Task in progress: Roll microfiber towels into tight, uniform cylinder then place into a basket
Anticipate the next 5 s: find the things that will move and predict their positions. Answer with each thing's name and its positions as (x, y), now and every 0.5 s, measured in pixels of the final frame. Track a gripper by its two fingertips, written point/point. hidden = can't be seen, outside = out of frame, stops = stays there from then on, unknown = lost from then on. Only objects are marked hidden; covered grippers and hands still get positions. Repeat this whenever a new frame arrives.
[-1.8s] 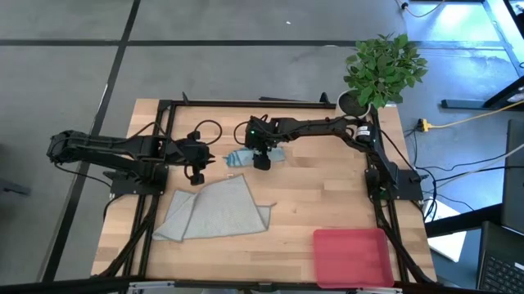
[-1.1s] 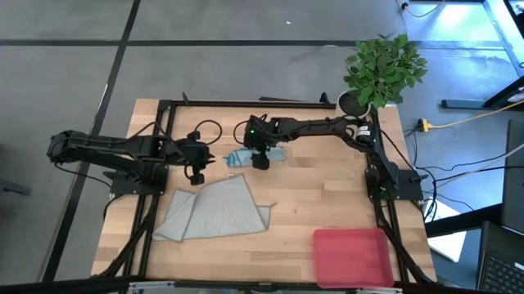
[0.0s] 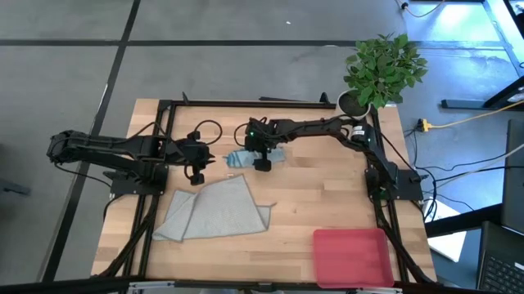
rolled blue towel: (255, 157) (255, 157) (254, 156) (254, 155) (254, 154) (259, 150) (265, 147) (282, 158) (314, 185) (334, 220) (342, 240)
robot's left gripper: (215, 158)/(215, 161) (215, 158)/(215, 161) (215, 158)/(215, 161) (215, 158)/(215, 161) (215, 158)/(215, 161) (215, 158)/(215, 161) (215, 158)/(215, 161) (215, 158)/(216, 161) (226, 163)/(226, 166) (226, 163)/(226, 166) (228, 169)/(228, 172)
robot's right gripper: (254, 166)/(253, 148) (253, 167)/(253, 150) (253, 166)/(253, 150) (253, 164)/(254, 152) (254, 160)/(254, 155) (254, 157)/(254, 154) (262, 150)/(262, 148) (280, 161)/(280, 158) (311, 189)/(311, 186) (331, 226)/(331, 223) (351, 250)/(351, 246)

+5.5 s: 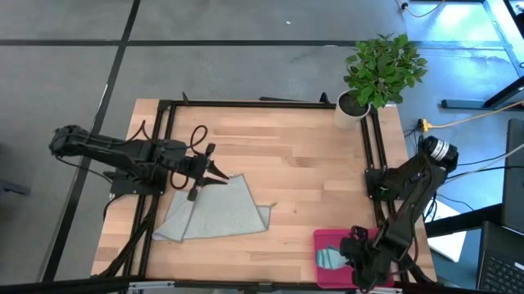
rolled blue towel: (350, 259) (350, 270) stops
robot's left gripper: (228, 180)/(227, 183) (225, 189)/(224, 193) (226, 189)/(224, 192) (226, 189)/(224, 192) (226, 189)/(224, 192) (226, 189)/(224, 192) (226, 189)/(224, 192) (225, 189)/(223, 192) (208, 177)/(208, 180) (195, 191)/(195, 194) (197, 198)/(196, 201)
robot's right gripper: (347, 264)/(347, 260) (345, 274)/(344, 270) (347, 275)/(347, 271) (344, 273)/(344, 269) (343, 273)/(343, 269) (342, 275)/(342, 266) (350, 276)/(349, 265) (332, 244)/(331, 233) (293, 195)/(295, 184) (265, 192)/(265, 182) (259, 190)/(258, 181)

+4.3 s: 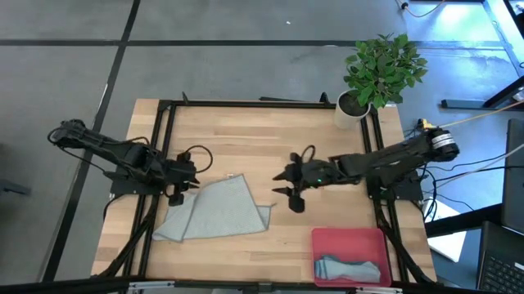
robot's left gripper: (200, 184)/(199, 187) (194, 197)/(193, 200) (193, 206)/(193, 208) (185, 218)/(185, 220) (185, 226)/(184, 231) (178, 233)/(176, 238) (179, 236)/(178, 241) (179, 239)/(178, 244) stops
robot's right gripper: (273, 192)/(273, 181) (261, 192)/(260, 182) (259, 190)/(258, 181) (259, 191)/(258, 181) (259, 189)/(258, 179) (258, 187)/(258, 177) (258, 184)/(258, 175) stops

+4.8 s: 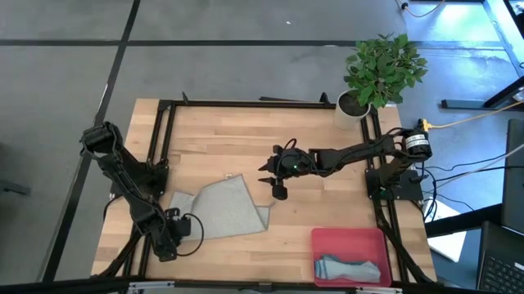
robot's left gripper: (180, 240)/(179, 244) (180, 241)/(180, 244) (181, 234)/(181, 239) (186, 227)/(185, 232) (186, 225)/(185, 229) (185, 229)/(185, 229) (185, 227)/(185, 227) (183, 231)/(183, 231) (183, 230)/(183, 233) (182, 228)/(182, 229) (183, 220)/(183, 220)

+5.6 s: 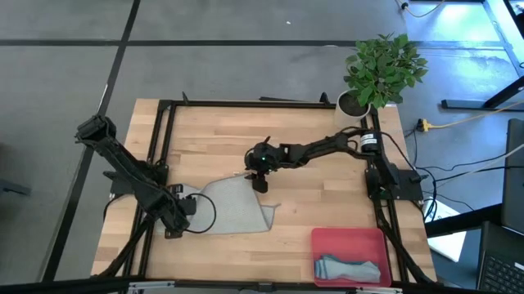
gray microfiber towel: (219, 207) (220, 207) (221, 206) (223, 200) (232, 174) (241, 136) (247, 108) (253, 103) (254, 130) (256, 142) (256, 149)
robot's left gripper: (184, 215)/(184, 215) (184, 215)/(184, 215) (184, 215)/(184, 215) (185, 205)/(185, 205) (188, 161)/(188, 161) (189, 114)/(189, 114) (197, 81)/(197, 81) (205, 83)/(205, 83) (209, 121)/(209, 121) (210, 150)/(210, 150) (206, 174)/(206, 174)
robot's right gripper: (245, 178)/(246, 170) (246, 177)/(246, 170) (247, 175)/(247, 172) (248, 169)/(248, 168) (256, 141)/(256, 141) (280, 114)/(280, 114) (300, 86)/(300, 86) (308, 85)/(309, 85) (302, 129)/(302, 129) (299, 160)/(299, 159) (300, 180)/(301, 180)

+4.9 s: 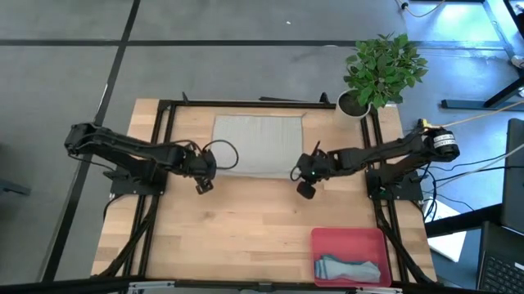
gray microfiber towel: (256, 147) (255, 157) (254, 159) (254, 154) (254, 150) (254, 148) (254, 146) (254, 146) (254, 146) (253, 147) (250, 156)
robot's left gripper: (207, 169)/(207, 169) (201, 191)/(201, 191) (206, 171)/(206, 171) (206, 149)/(206, 149) (207, 136)/(207, 136) (207, 129)/(207, 129) (207, 128)/(207, 128) (211, 124)/(213, 126) (219, 137)/(222, 140) (213, 150)/(215, 153) (213, 171)/(214, 174)
robot's right gripper: (299, 176)/(300, 176) (300, 194)/(300, 194) (296, 174)/(296, 173) (297, 145)/(298, 144) (301, 133)/(301, 133) (302, 129)/(303, 129) (300, 127)/(301, 126) (298, 128)/(302, 124) (286, 148)/(290, 142) (285, 164)/(289, 158) (288, 157)/(293, 151)

